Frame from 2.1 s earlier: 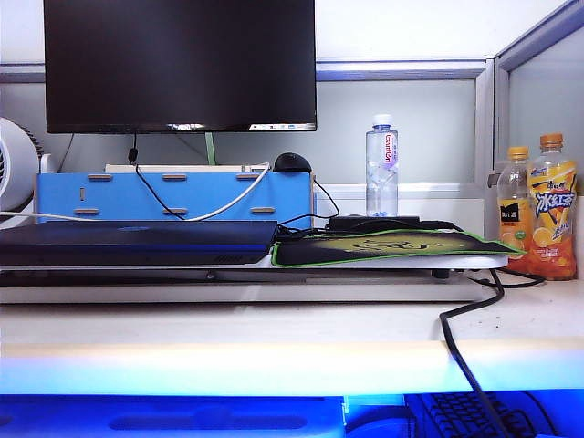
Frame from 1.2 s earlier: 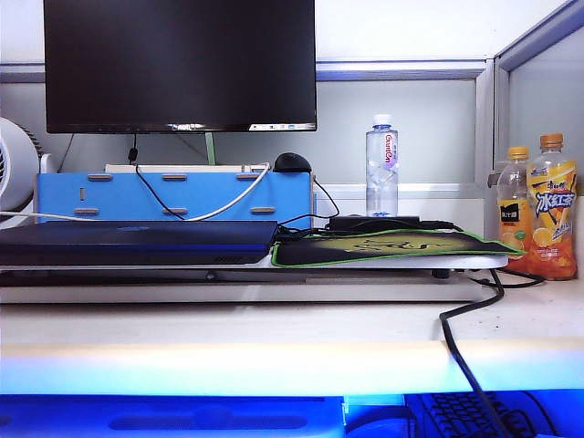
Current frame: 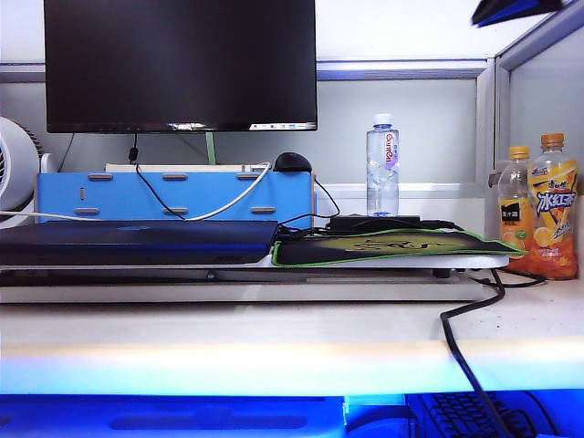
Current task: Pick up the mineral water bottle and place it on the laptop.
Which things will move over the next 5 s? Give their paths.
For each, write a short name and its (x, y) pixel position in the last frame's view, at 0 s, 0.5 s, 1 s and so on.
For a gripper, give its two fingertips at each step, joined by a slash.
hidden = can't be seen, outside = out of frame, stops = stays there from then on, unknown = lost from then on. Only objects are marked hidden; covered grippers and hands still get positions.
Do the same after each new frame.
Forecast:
clear mineral water bottle: (382, 167) (382, 167) (382, 167) (382, 167) (382, 167) (382, 167) (382, 167) (382, 167) (381, 165) (380, 150) (350, 109)
robot's right gripper: (470, 20)/(474, 22) (410, 76)/(413, 76) (397, 104)/(402, 105) (375, 139)/(415, 136) (371, 130)/(412, 127) (363, 146)/(402, 144) (357, 155)/(396, 153) (357, 165)/(395, 163) (369, 159)/(385, 158) (368, 150)/(384, 149) (336, 101)/(352, 103)

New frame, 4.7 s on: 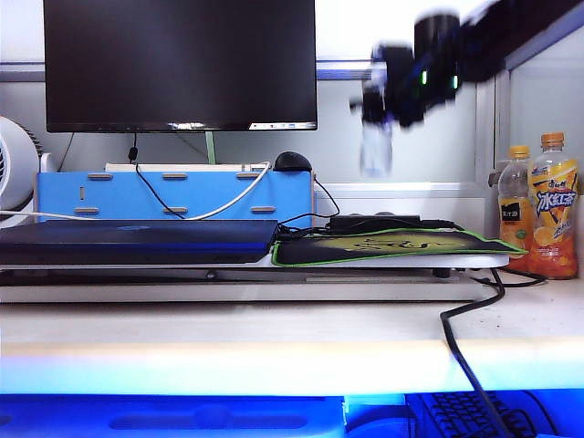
clear mineral water bottle: (377, 126) (330, 97) (272, 77) (222, 81) (201, 124) (184, 153) (168, 159) (164, 159) stops
robot's right gripper: (364, 117)/(381, 116) (314, 89)/(329, 93) (245, 56)/(258, 66) (204, 53)/(218, 65) (182, 114)/(198, 122) (164, 142)/(181, 149) (149, 147)/(166, 153) (133, 142)/(171, 156) (131, 130)/(171, 146) (183, 32)/(223, 47) outside

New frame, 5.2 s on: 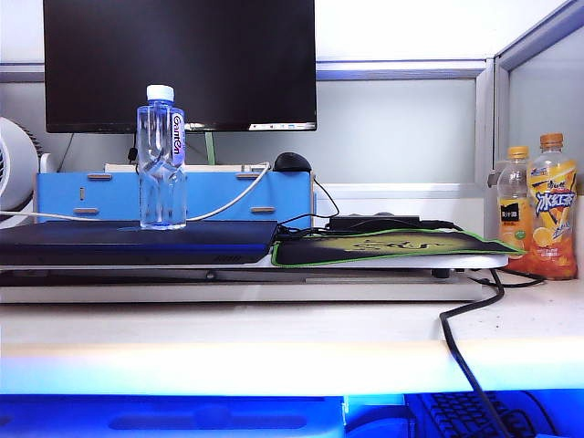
robot's right gripper: outside outside outside outside outside outside (582, 33)/outside outside outside outside outside

